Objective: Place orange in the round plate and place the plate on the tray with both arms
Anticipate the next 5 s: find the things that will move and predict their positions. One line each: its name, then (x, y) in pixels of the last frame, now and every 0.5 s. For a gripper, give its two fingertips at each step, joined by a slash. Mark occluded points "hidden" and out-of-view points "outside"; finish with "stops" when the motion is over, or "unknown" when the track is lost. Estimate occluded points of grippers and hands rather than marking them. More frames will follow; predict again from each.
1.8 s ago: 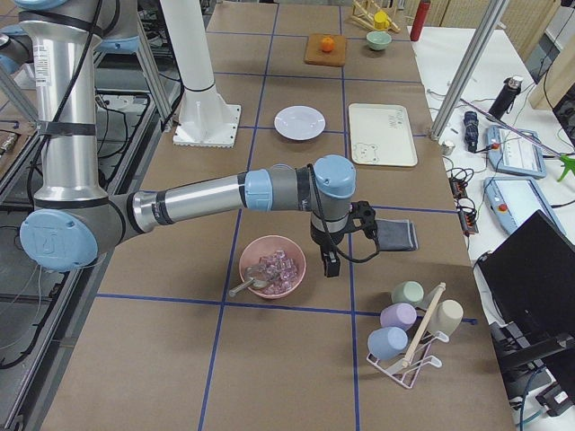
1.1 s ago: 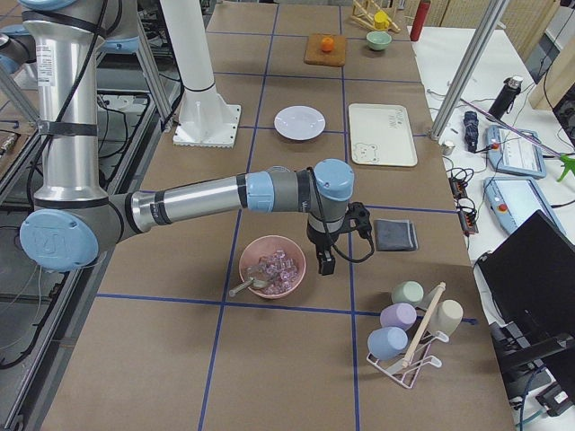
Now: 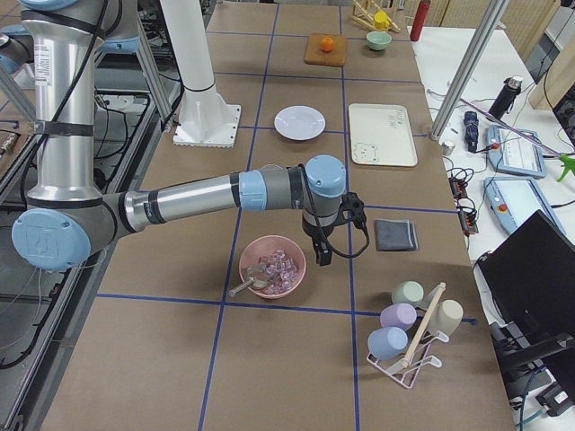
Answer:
orange: (327, 44) (327, 44) (327, 44) (327, 44) (327, 44) (327, 44) (327, 45) (327, 45) (327, 46) (326, 42) (316, 66)
robot's left gripper: outside outside (326, 6)/(322, 14) (330, 25)/(326, 34) (330, 33)/(327, 42) (330, 37)/(327, 46) (329, 40)/(326, 48) (328, 43)/(325, 51) (327, 47)/(325, 54) (326, 44)/(325, 49) (317, 67)/(318, 73)

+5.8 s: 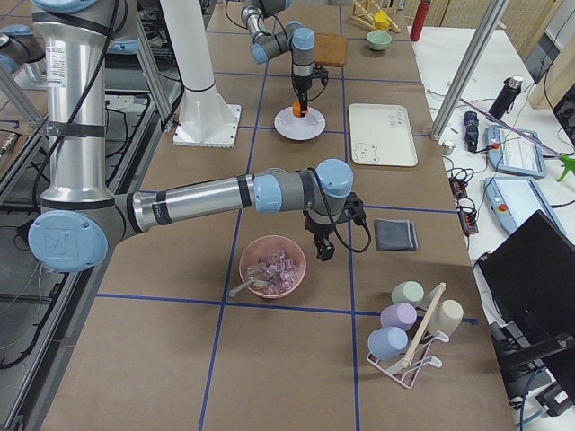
orange: (299, 110) (298, 116) (297, 122) (298, 125) hidden hidden hidden (299, 124) stops
robot's left gripper: (300, 109)/(302, 118) (299, 119)/(300, 128) (297, 120)/(298, 130) (303, 115)/(304, 127) (309, 95)/(310, 105) (318, 71)/(318, 80) (327, 49)/(325, 58) (332, 36)/(329, 44) stops
robot's right gripper: (309, 229)/(320, 256) (308, 229)/(319, 256) (309, 228)/(320, 254) (313, 221)/(325, 247) (319, 196)/(329, 220) (314, 160)/(317, 182) (298, 128)/(296, 149) (290, 123)/(288, 143) (293, 127)/(289, 147) (296, 123)/(292, 144) (296, 121)/(292, 142)

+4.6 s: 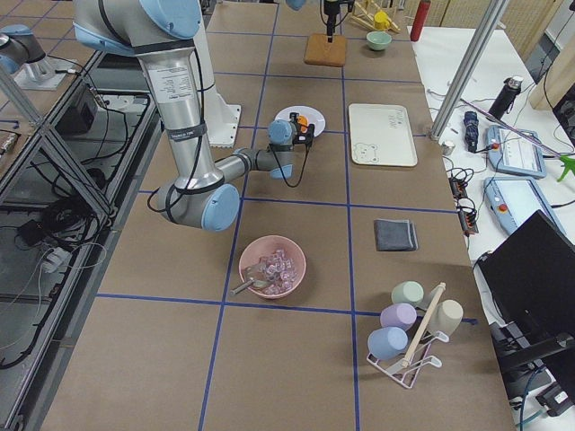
orange: (300, 122) (300, 122) (300, 123) (300, 123) (300, 122) (301, 121) (301, 119) (303, 116) (319, 114) (334, 111) (349, 109)
white round plate: (299, 123) (299, 123) (299, 123) (299, 123) (299, 123) (300, 122) (301, 119) (303, 116) (319, 114) (334, 111) (349, 109)
robot's right gripper: (296, 123)/(293, 143) (296, 121)/(292, 142) (296, 121)/(292, 141) (297, 122)/(293, 140) (296, 122)/(293, 139) (296, 123)/(292, 139) (295, 127)/(293, 133) (295, 125)/(295, 126) (298, 118)/(298, 119) (307, 112)/(307, 113) (335, 115)/(335, 116)

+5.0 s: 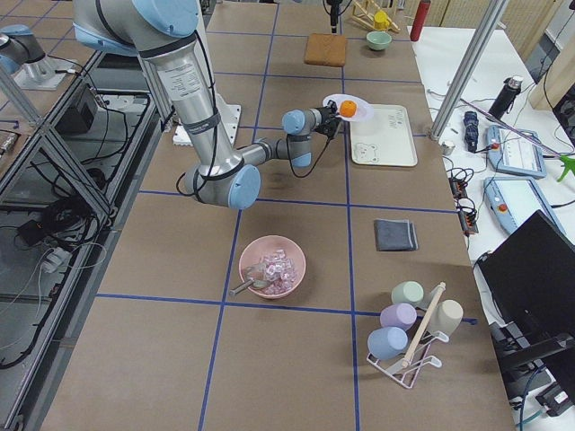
orange: (348, 109) (360, 116) (373, 122) (379, 127) stops
white round plate: (349, 109) (361, 116) (373, 123) (379, 127) stops
robot's left gripper: (335, 27)/(333, 36) (335, 23)/(332, 32) (335, 23)/(332, 31) (335, 23)/(332, 31) (335, 23)/(333, 31) (335, 22)/(333, 31) (336, 21)/(333, 29) (335, 14)/(331, 23) (331, 7)/(325, 16) (328, 4)/(322, 14) (328, 1)/(322, 10)
robot's right gripper: (333, 114)/(333, 116) (354, 120)/(354, 121) (364, 125)/(363, 126) (365, 128)/(364, 129) (363, 125)/(357, 132) (342, 118)/(330, 135) (322, 132)/(317, 153) (332, 154)/(334, 176) (340, 189)/(347, 212) (336, 232)/(350, 256) (334, 237)/(350, 262)

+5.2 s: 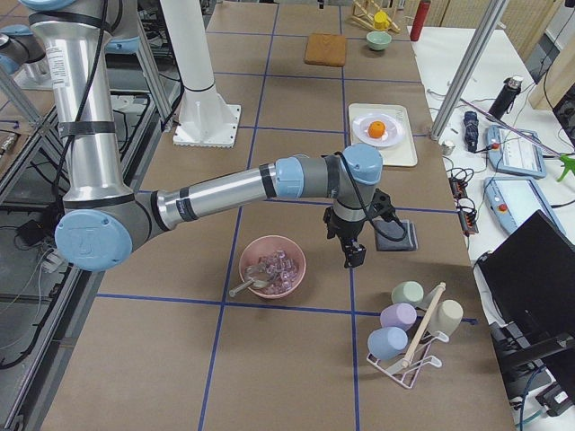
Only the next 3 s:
robot's right gripper: (332, 239)/(348, 265) (325, 242)/(341, 268) (321, 240)/(336, 266) (321, 236)/(337, 263) (322, 232)/(338, 258) stops

